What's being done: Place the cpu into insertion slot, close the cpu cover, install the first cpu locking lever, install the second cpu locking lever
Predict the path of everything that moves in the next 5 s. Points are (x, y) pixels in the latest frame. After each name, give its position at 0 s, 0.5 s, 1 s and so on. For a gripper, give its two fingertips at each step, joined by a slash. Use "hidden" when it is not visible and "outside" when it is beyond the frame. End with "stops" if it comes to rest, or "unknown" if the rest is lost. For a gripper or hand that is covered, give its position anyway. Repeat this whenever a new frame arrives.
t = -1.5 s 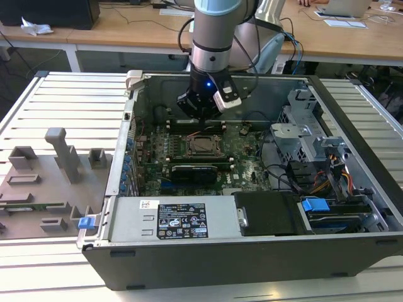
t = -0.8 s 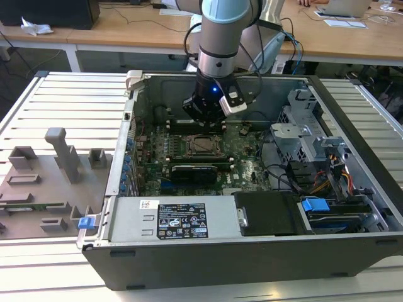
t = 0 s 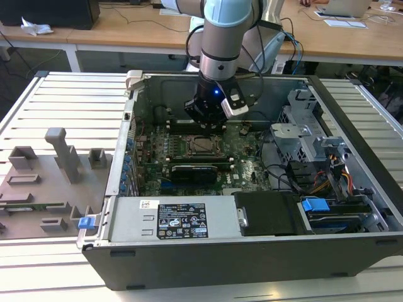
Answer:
gripper: (207, 135)/(207, 135) (207, 135)/(207, 135) (208, 136)/(208, 136) (209, 135)/(209, 135) (209, 134)/(209, 134) (209, 134)/(209, 134) (209, 139)/(209, 139) (210, 145)/(210, 145) (210, 146)/(210, 146) (211, 143)/(210, 143) (211, 141)/(211, 141)

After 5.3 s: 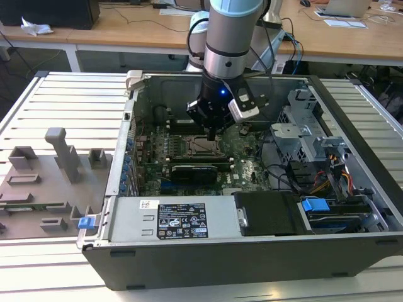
gripper: (211, 139)/(211, 139) (211, 137)/(211, 137) (212, 133)/(212, 133) (212, 130)/(212, 130) (213, 129)/(212, 129) (213, 129)/(212, 129) (213, 129)/(212, 129) (213, 131)/(213, 131) (213, 135)/(213, 135) (214, 141)/(214, 141) (215, 146)/(214, 146)

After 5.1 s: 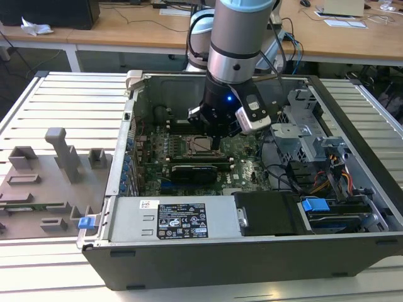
gripper: (215, 147)/(215, 147) (215, 149)/(215, 149) (215, 150)/(215, 150) (215, 154)/(214, 154) (214, 149)/(213, 149) (212, 144)/(211, 144) (206, 144)/(206, 144) (203, 145)/(203, 145) (201, 145)/(200, 145) (198, 145)/(198, 145) (196, 145)/(196, 145)

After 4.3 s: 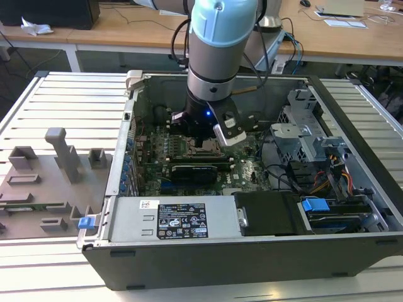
gripper: (199, 145)/(199, 145) (197, 145)/(197, 145) (195, 146)/(195, 146) (194, 148)/(194, 148) (191, 152)/(191, 152) (187, 154)/(187, 154) (186, 155)/(186, 155) (185, 156)/(185, 156) (185, 155)/(184, 155) stops

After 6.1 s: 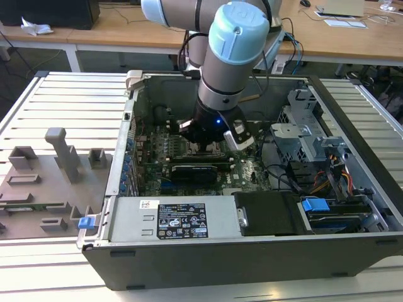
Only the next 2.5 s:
gripper: (201, 149)/(201, 149) (204, 149)/(203, 149) (204, 148)/(204, 148) (204, 145)/(204, 145) (204, 141)/(204, 141) (205, 135)/(205, 135)

